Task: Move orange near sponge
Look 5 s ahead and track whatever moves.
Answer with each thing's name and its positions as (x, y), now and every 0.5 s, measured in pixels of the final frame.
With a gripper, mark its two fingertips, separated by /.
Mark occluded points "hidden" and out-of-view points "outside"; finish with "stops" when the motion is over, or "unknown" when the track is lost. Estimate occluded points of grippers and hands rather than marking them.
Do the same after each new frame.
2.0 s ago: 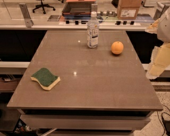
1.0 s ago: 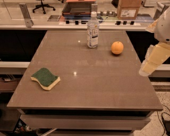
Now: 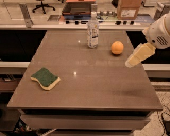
robot gripper: (127, 65)/(143, 32) (124, 63)/(139, 32) (122, 60)/(136, 32) (119, 58)/(133, 32) (116, 57)/(129, 31) (115, 55)/(128, 31) (113, 53)/(126, 31) (113, 55)/(126, 35) (112, 56)/(124, 37) (110, 53)/(119, 39) (110, 49)/(115, 40)

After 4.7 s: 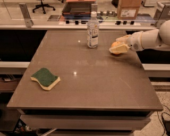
orange: (117, 48) (116, 48) (115, 48) (115, 47) (115, 44) (110, 45) (105, 47) (98, 52) (92, 56) (85, 61) (80, 66)
robot gripper: (110, 50)/(116, 40) (110, 49)/(115, 40) (109, 48)/(114, 40) (109, 48)/(113, 40) (108, 44)/(113, 36) (103, 46)/(108, 37) (99, 48)/(103, 39) (91, 53)/(95, 43) (84, 58)/(88, 47) (78, 62)/(82, 51) (72, 67)/(77, 56)

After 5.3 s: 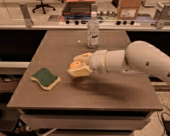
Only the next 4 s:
orange: (76, 69) (74, 72) stops
robot gripper: (68, 71)/(74, 59) (65, 74)/(71, 62) (65, 74)/(70, 63) (65, 74)/(70, 63) (65, 75)/(71, 62) (64, 83)/(76, 56) (69, 82)/(82, 50) (81, 71)/(90, 40) (92, 62)/(100, 32)

